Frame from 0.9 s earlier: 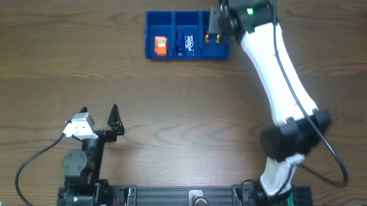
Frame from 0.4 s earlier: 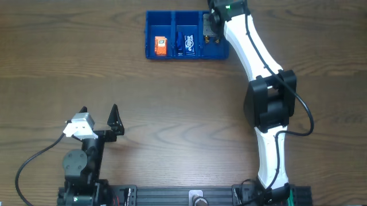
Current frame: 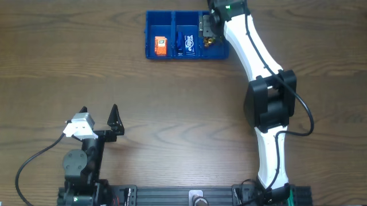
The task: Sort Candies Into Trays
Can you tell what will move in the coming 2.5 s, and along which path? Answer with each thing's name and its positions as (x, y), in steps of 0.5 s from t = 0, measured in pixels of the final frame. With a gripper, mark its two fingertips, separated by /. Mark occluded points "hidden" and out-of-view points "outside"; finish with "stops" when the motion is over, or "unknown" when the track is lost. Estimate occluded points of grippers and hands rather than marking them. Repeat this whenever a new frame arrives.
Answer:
robot's right gripper: (206, 26)/(228, 27) (257, 34)/(291, 39) (262, 95)/(292, 100) (258, 102)/(289, 105) stops

